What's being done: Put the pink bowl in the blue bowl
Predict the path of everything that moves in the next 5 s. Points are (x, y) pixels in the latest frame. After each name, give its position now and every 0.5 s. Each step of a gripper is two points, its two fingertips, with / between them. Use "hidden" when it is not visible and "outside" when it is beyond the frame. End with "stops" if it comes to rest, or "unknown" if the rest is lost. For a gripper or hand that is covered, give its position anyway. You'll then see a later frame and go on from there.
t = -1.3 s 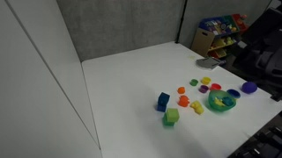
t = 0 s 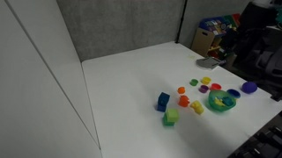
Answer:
gripper: (236, 53)/(221, 58) (231, 56)/(216, 59) (225, 66)/(212, 69) (225, 72)/(213, 75) (226, 74)/(214, 77) (226, 76)/(214, 78) (227, 82)/(216, 83) (227, 84)/(216, 85) (227, 85)/(216, 87) (224, 88)/(218, 89) (221, 86)/(220, 86)

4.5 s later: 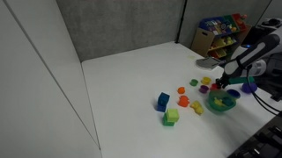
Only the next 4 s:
pink bowl: (215, 87) (219, 85) (224, 84) (232, 85) (235, 87) (234, 90) (233, 93) stops
gripper: (223, 88)/(218, 89) (222, 86)/(220, 86) (229, 83)/(228, 83) (239, 84)/(237, 84) (242, 88)/(241, 88) (239, 91)/(238, 91) (241, 92)/(235, 91) (238, 83)/(225, 82) (229, 74)/(216, 74)

